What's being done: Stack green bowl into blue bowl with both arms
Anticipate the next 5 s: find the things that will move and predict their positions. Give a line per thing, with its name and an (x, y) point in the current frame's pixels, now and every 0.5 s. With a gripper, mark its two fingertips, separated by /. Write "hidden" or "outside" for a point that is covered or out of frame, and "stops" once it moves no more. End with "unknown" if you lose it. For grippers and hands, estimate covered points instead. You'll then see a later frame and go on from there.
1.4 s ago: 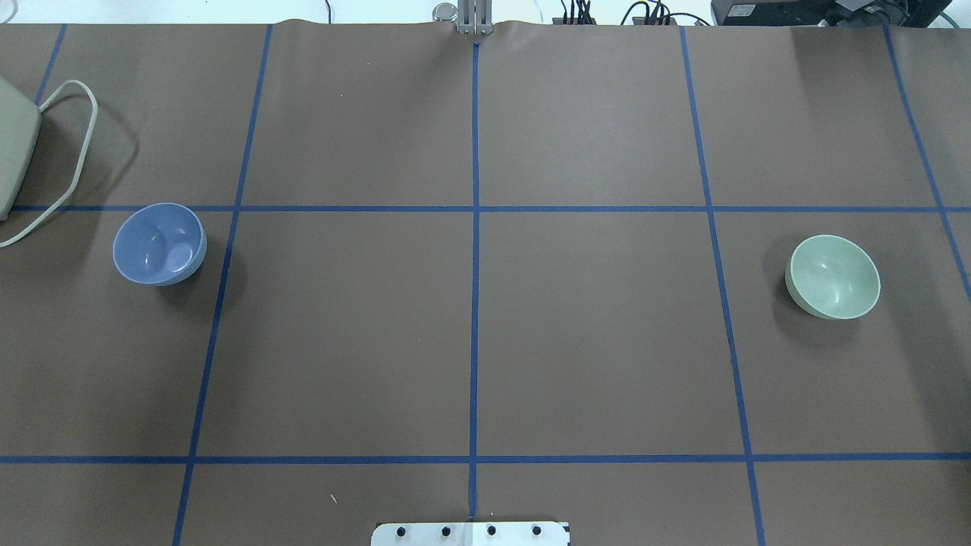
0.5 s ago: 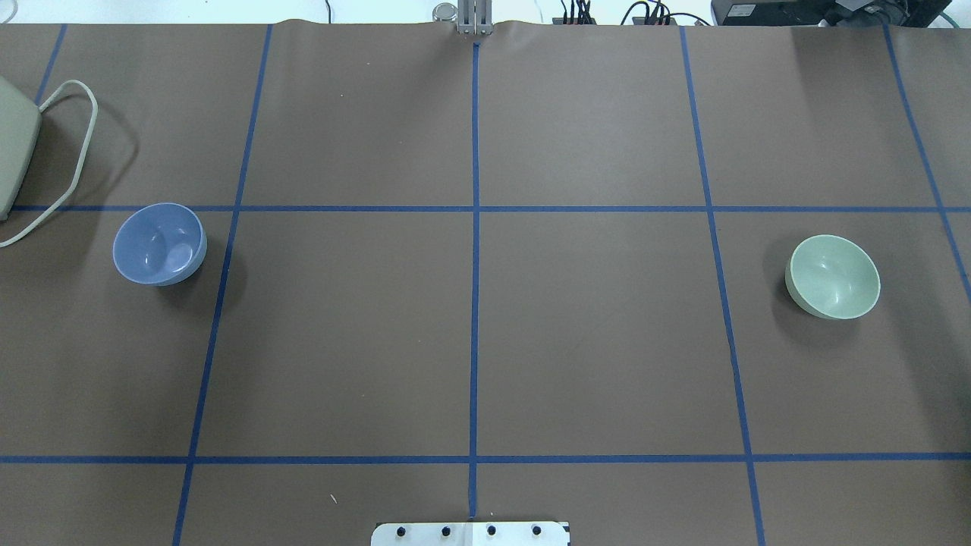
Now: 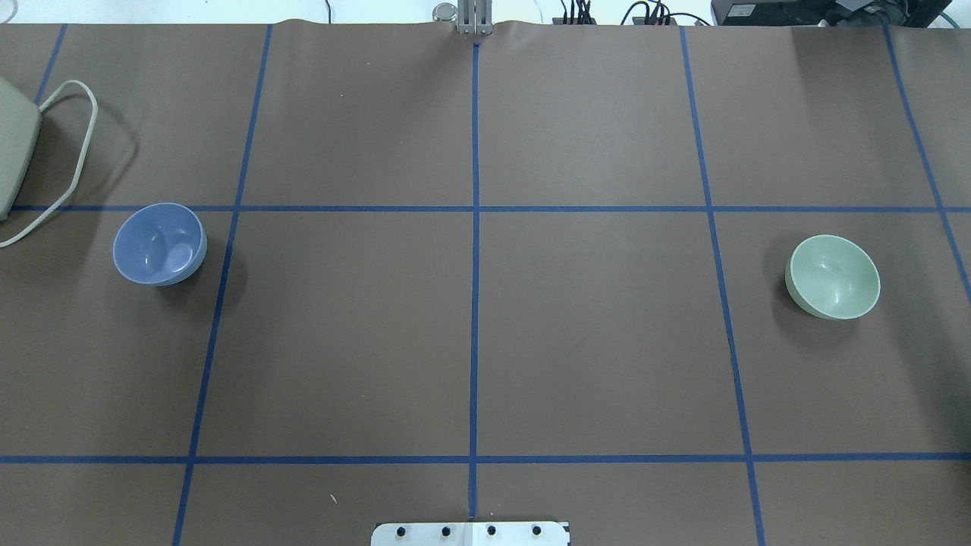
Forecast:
blue bowl: (159, 244) (159, 244) (159, 244) (159, 244) (159, 244) (159, 244) (169, 237) (216, 212) (323, 244) (423, 276) hidden
robot's left gripper: outside outside (45, 156)/(100, 169) (139, 207)/(194, 218) (184, 237)/(220, 246) (197, 246)/(214, 251) (211, 245)/(214, 246) (266, 218)/(268, 218) (384, 257)/(387, 257) (472, 282)/(474, 282) (503, 282)/(506, 282)

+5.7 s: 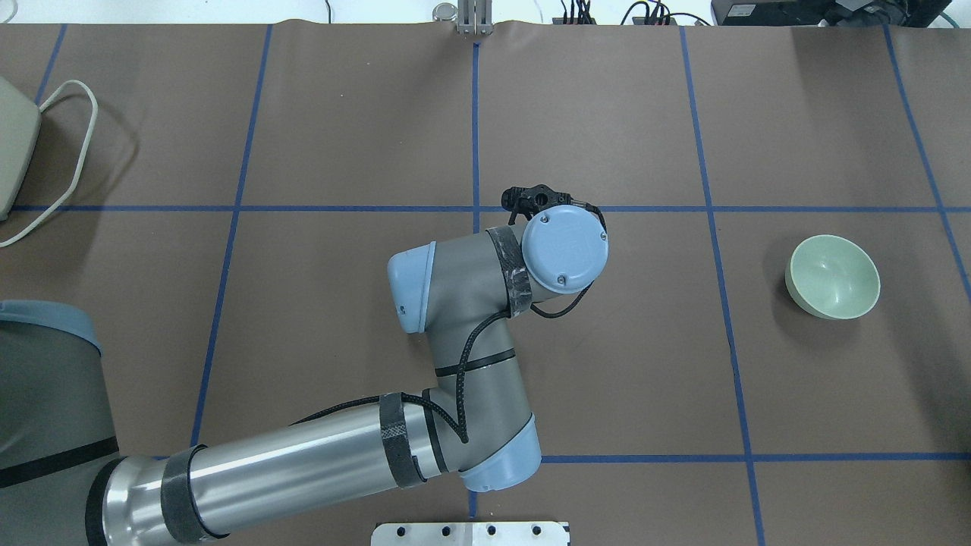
green bowl: (833, 278) (833, 278) (833, 278) (833, 278) (833, 278) (833, 278) (833, 278) (833, 278) (833, 278) (829, 276) (810, 257)
robot's left gripper: (513, 287)/(516, 287) (512, 290)/(522, 291) (502, 280)/(552, 287) (337, 219)/(402, 238) (67, 131)/(132, 164) outside outside outside outside outside outside
robot's right gripper: outside outside outside outside (932, 197)/outside (882, 225)/(945, 224) (870, 241)/(920, 238) (865, 256)/(894, 253) (856, 269)/(881, 266) (867, 272)/(870, 271) (849, 254)/(851, 254)

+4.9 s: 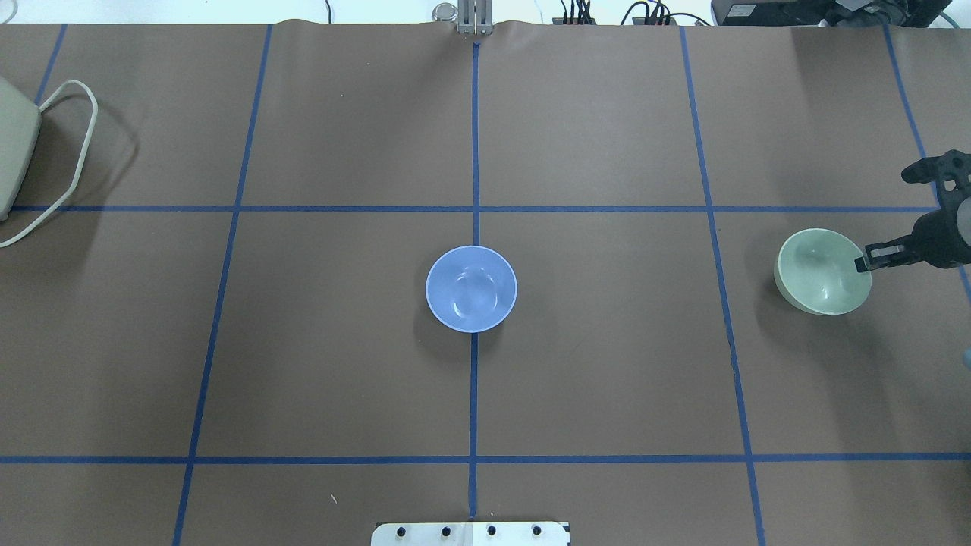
green bowl: (822, 271) (758, 225) (611, 202) (497, 218) (469, 253) (467, 272) (468, 282) stops
robot's right gripper: (858, 264)/(860, 263) (810, 213)/(812, 212) (665, 195)/(667, 196) (535, 230)/(538, 231) (512, 270)/(514, 270) (510, 289)/(512, 290) (510, 293)/(513, 294) stops

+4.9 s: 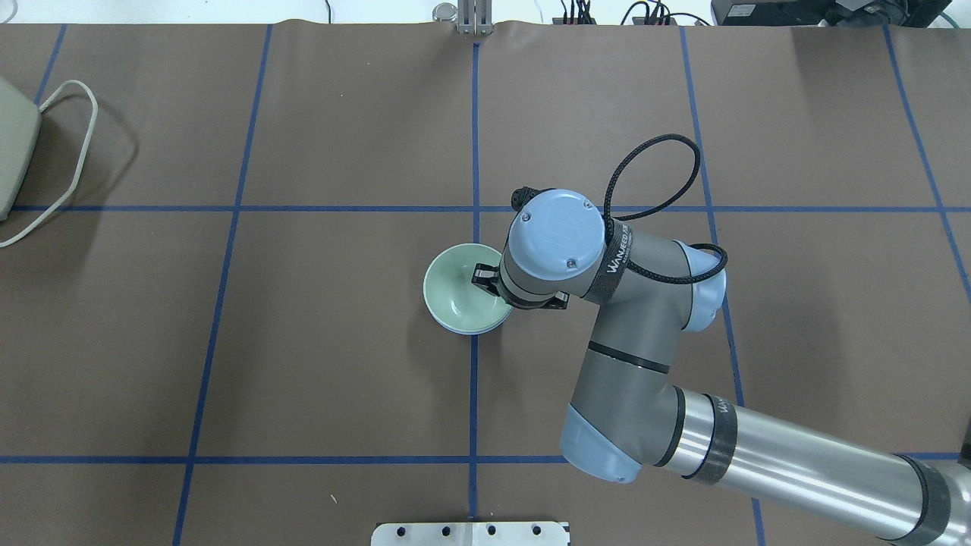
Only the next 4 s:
robot's right gripper: (511, 299)/(513, 299) (497, 284)/(527, 292) (554, 194)/(614, 208) (766, 133)/(827, 132) outside outside outside stops

